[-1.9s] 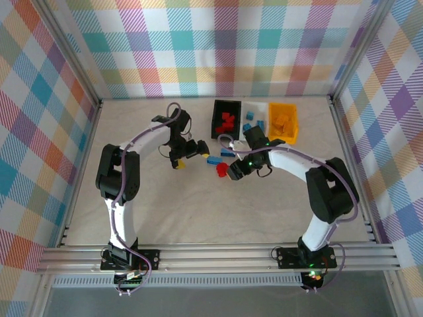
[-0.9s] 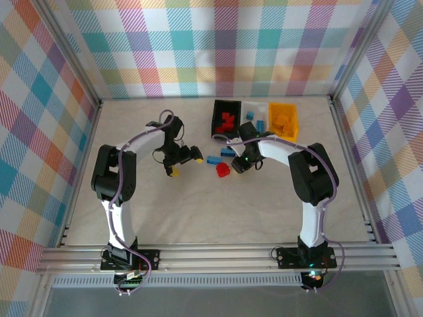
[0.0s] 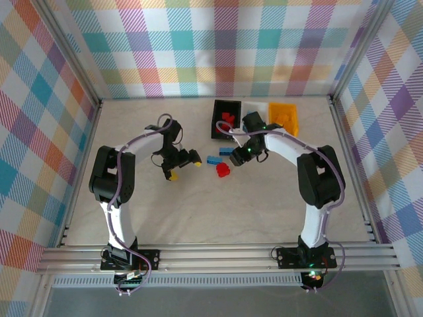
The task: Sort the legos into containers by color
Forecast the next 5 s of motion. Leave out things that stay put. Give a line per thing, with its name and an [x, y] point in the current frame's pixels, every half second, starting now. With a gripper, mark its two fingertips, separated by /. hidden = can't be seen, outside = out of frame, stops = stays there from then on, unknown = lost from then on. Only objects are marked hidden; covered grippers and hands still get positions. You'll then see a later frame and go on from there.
red lego brick: hidden hidden hidden [234, 159] [228, 130] [226, 114] stops
blue lego brick: [227, 151] [227, 151] [227, 151] [220, 149] stops
robot's right gripper: [234, 161]/[242, 155] [236, 164]/[244, 157] [237, 162]/[243, 156] [236, 164]/[241, 159] [229, 136]/[235, 132] [226, 123]/[236, 117] [225, 174]/[234, 167] [231, 171]/[241, 165] [229, 168]/[239, 162] [227, 169]/[239, 163] [229, 164]/[237, 159]

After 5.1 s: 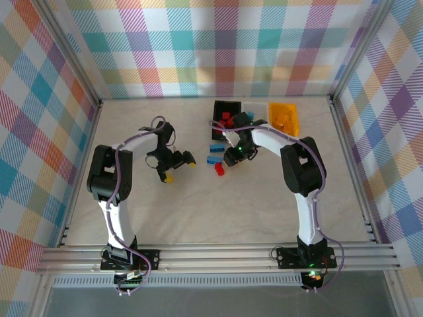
red lego brick: [219, 170] [219, 170] [219, 170] [219, 170] hidden hidden hidden hidden [224, 117] [223, 121] [223, 122]
robot's left gripper: [174, 180]/[192, 168] [174, 180]/[192, 168] [173, 182]/[192, 170] [174, 176]/[193, 165] [174, 180]/[192, 168] [174, 180]/[192, 168] [174, 180]/[192, 168] [174, 180]/[192, 168] [172, 180]/[191, 170] [186, 166]/[207, 160] [201, 163]/[222, 162]
robot's right gripper: [229, 163]/[237, 159] [226, 143]/[235, 138] [224, 120]/[236, 114] [223, 146]/[235, 138] [213, 177]/[224, 168] [215, 175]/[223, 169] [221, 174]/[224, 171] [229, 147]/[233, 145] [225, 118]/[230, 117] [227, 120]/[236, 117] [235, 114]/[245, 111]

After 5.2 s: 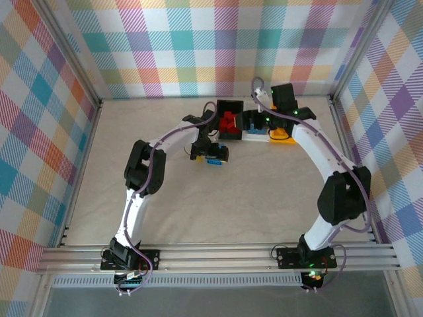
blue lego brick: [214, 160] [214, 160] [217, 160] [220, 139] [225, 128] [227, 127] [228, 126] [229, 126] [237, 126] [249, 118] [254, 120]
robot's left gripper: [203, 160]/[223, 162] [206, 161]/[223, 164] [210, 162]/[223, 164] [218, 142]/[228, 133] [225, 135]/[231, 122] [226, 133]/[232, 119] [227, 134]/[234, 120] [226, 136]/[234, 119] [219, 142]/[230, 121] [195, 144]/[211, 126] [189, 148]/[205, 131]
robot's right gripper: [236, 122]/[250, 120] [242, 123]/[262, 123] [243, 131]/[263, 131] [245, 146]/[258, 143] [235, 142]/[241, 139] [229, 130]/[233, 127] [223, 129]/[225, 127] [223, 129]/[224, 128] [229, 131]/[230, 131] [252, 109]/[255, 109] [250, 111]/[266, 111]

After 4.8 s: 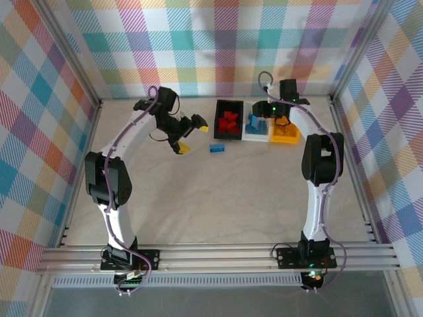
blue lego brick: [217, 148] [217, 148] [217, 148] [217, 148] [217, 148] [218, 147] [226, 141] [240, 131] [253, 120] stops
robot's left gripper: [190, 148]/[206, 131] [188, 148]/[204, 132] [177, 159]/[196, 146] [164, 160]/[182, 146] [160, 161]/[178, 146] [160, 161]/[178, 146] [160, 161]/[178, 146] [161, 161]/[179, 146] [160, 160]/[178, 146] [149, 149]/[167, 135] [129, 158]/[152, 152]
robot's right gripper: [253, 111]/[261, 111] [259, 95]/[277, 99] [213, 143]/[232, 143] [213, 152]/[234, 151] [209, 148]/[227, 146] [211, 148]/[225, 146] [214, 150]/[227, 148] [235, 129]/[250, 129] [249, 116]/[265, 117] [255, 115]/[277, 116] [275, 152]/[296, 151]

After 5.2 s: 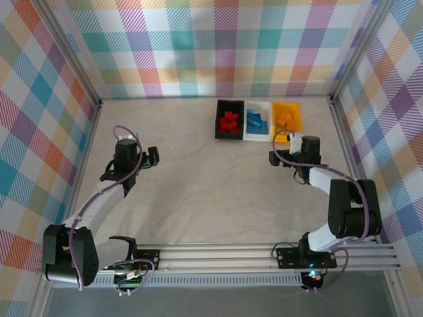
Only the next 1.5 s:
robot's left gripper: [127, 155]/[151, 150] [124, 156]/[147, 152] [137, 157]/[158, 157] [143, 156]/[165, 158]

